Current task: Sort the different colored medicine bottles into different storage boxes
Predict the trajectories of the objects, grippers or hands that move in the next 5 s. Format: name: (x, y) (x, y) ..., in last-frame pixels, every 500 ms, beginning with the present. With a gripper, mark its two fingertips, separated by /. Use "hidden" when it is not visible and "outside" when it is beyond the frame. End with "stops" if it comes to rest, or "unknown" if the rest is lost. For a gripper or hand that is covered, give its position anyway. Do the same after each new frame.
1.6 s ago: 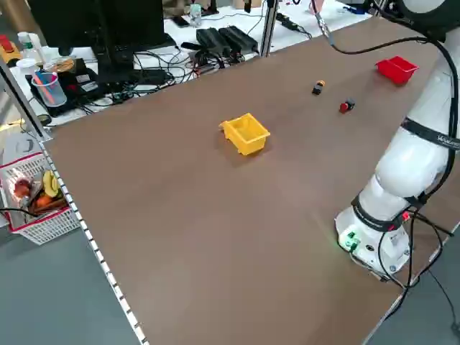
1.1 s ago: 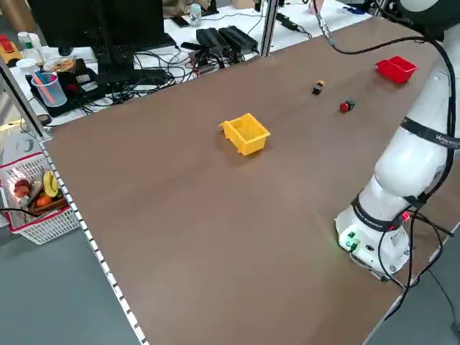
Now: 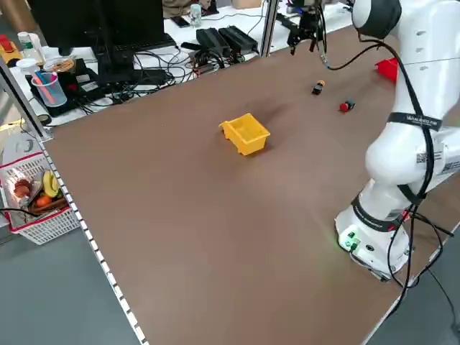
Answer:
small dark bottle with yellow cap: (318, 88) (318, 88) (318, 88) (318, 88) (318, 88) (318, 84) (307, 80) (284, 78) (269, 95) (257, 116) (248, 133)
left gripper: (293, 55)/(312, 51) (299, 66)/(316, 63) (305, 77)/(320, 75) (312, 88)/(324, 86) (313, 89)/(323, 88) (312, 84)/(322, 83) (302, 80)/(312, 79) (278, 76)/(287, 77) (262, 89)/(274, 89) (248, 106)/(263, 104) (236, 120)/(254, 116)

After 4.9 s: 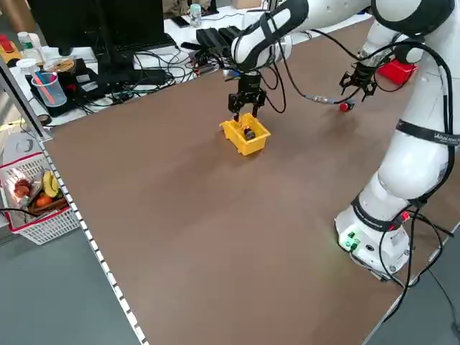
small dark bottle with red cap: (347, 106) (347, 106) (348, 105) (348, 104) (380, 62) (398, 47) (405, 50) (407, 54) (400, 60) stops
right gripper: (341, 94)/(362, 101) (342, 97)/(359, 103) (343, 99)/(356, 104) (344, 101)/(353, 105) (375, 59)/(384, 61) (392, 45)/(401, 45) (399, 50)/(408, 48) (403, 52)/(412, 48) (399, 51)/(414, 46) outside outside

